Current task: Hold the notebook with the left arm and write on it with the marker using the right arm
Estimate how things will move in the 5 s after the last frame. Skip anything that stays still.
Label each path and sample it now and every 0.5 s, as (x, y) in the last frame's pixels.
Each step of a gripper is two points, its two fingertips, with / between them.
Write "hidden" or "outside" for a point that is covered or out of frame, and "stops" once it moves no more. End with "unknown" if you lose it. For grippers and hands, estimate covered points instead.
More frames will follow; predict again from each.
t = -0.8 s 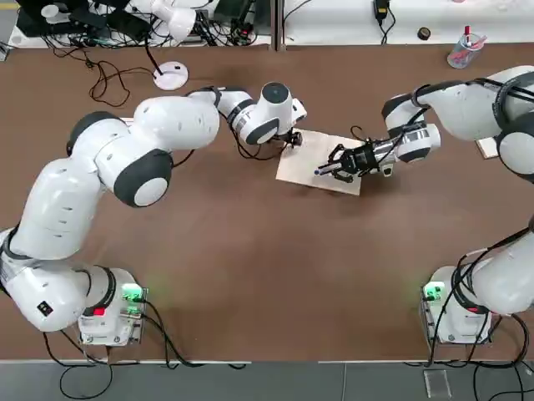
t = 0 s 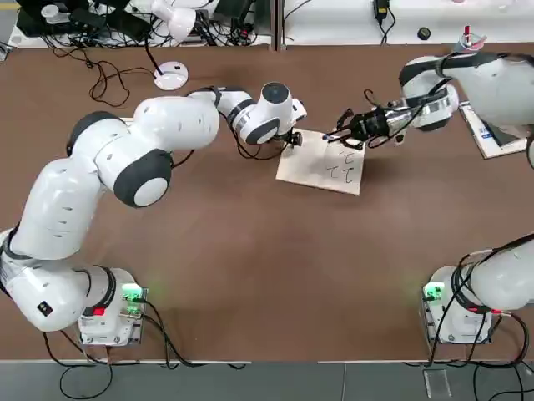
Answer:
white marker with blue ends: (336, 135) (367, 141) (401, 137) (436, 124) (448, 127) (446, 134) (441, 138) stops
left gripper: (293, 148)/(299, 145) (292, 144)/(298, 141) (292, 133)/(298, 130) (281, 109)/(287, 105) (260, 86)/(265, 81) (232, 68)/(237, 63) (200, 53)/(206, 48) (177, 53)/(181, 48) (160, 58)/(164, 53) (144, 64)/(147, 60) (127, 69)/(130, 64)
right gripper: (337, 129)/(341, 140) (365, 134)/(370, 142) (398, 130)/(404, 135) (432, 120)/(438, 122) (443, 125)/(451, 126) (441, 130)/(448, 132) (437, 132)/(445, 134) (435, 132)/(451, 134) (435, 132)/(451, 134) (424, 118)/(445, 121) (420, 98)/(447, 98)

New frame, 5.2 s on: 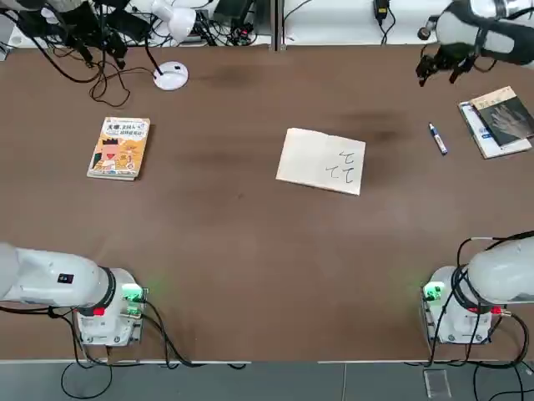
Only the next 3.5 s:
left gripper: (120, 69)/(124, 65) (105, 59)/(109, 55) (88, 52)/(93, 47) (80, 50)/(85, 46) stops
right gripper: (421, 85)/(451, 83) (439, 50)/(474, 43) (460, 30)/(501, 23) (466, 25)/(509, 19) (464, 26)/(506, 21) (465, 24)/(507, 19) (467, 21)/(508, 16) (468, 18)/(510, 13)

